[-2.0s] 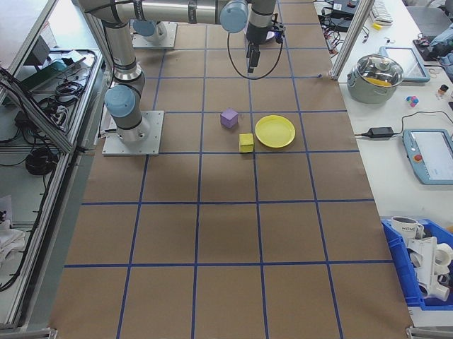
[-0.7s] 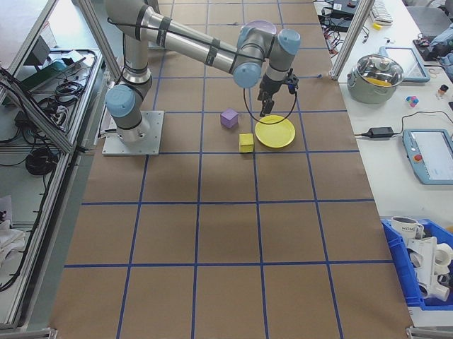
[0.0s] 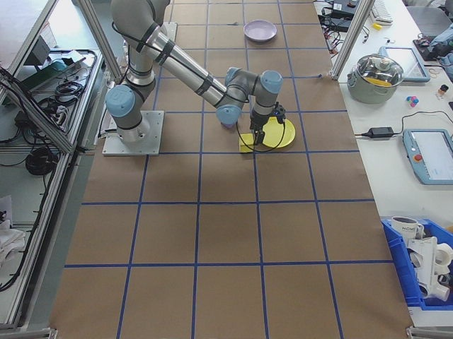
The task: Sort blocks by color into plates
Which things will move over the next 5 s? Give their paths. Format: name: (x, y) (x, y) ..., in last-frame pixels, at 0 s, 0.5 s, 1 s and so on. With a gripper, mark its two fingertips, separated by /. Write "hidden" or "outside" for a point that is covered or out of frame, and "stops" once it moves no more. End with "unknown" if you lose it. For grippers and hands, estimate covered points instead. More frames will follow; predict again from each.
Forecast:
yellow block: (246, 143) (249, 140) (251, 137) (261, 135) (272, 132) (280, 131) stops
left gripper: (256, 145)/(257, 138) (255, 144)/(256, 137) (254, 142)/(255, 135) (262, 137)/(263, 131) (272, 133)/(274, 127) (274, 127)/(276, 121) (257, 121)/(260, 115) (246, 121)/(250, 115) (235, 122)/(239, 116) (226, 122)/(230, 116) (227, 123)/(230, 117)

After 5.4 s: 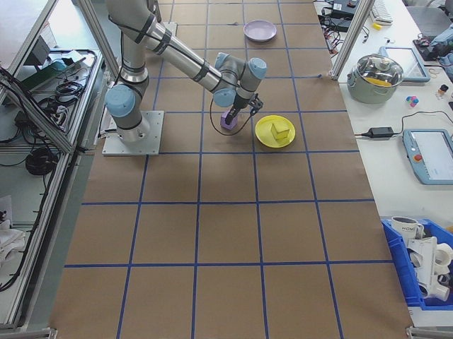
purple block: (229, 119) (233, 94) (236, 73) (238, 61) stops
left gripper: (227, 124)/(231, 117) (233, 99)/(235, 93) (238, 77)/(239, 72) (240, 65)/(241, 60) (243, 64)/(244, 58) (245, 66)/(247, 60) (250, 69)/(251, 63) (252, 71)/(253, 65) (246, 66)/(247, 61) (241, 62)/(241, 57) (240, 62)/(241, 57)

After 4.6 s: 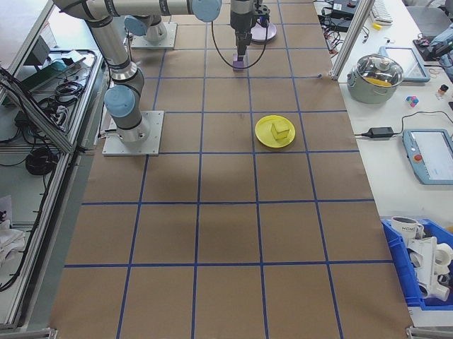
purple block: (239, 62) (239, 62) (239, 62) (241, 58) (248, 45) (255, 31) (259, 25) stops
right gripper: (248, 45)/(248, 40) (247, 51)/(247, 46) (246, 58)/(246, 53) (247, 59)/(247, 54) (253, 46)/(254, 41) (260, 34)/(260, 28) (263, 28)/(263, 23) stops

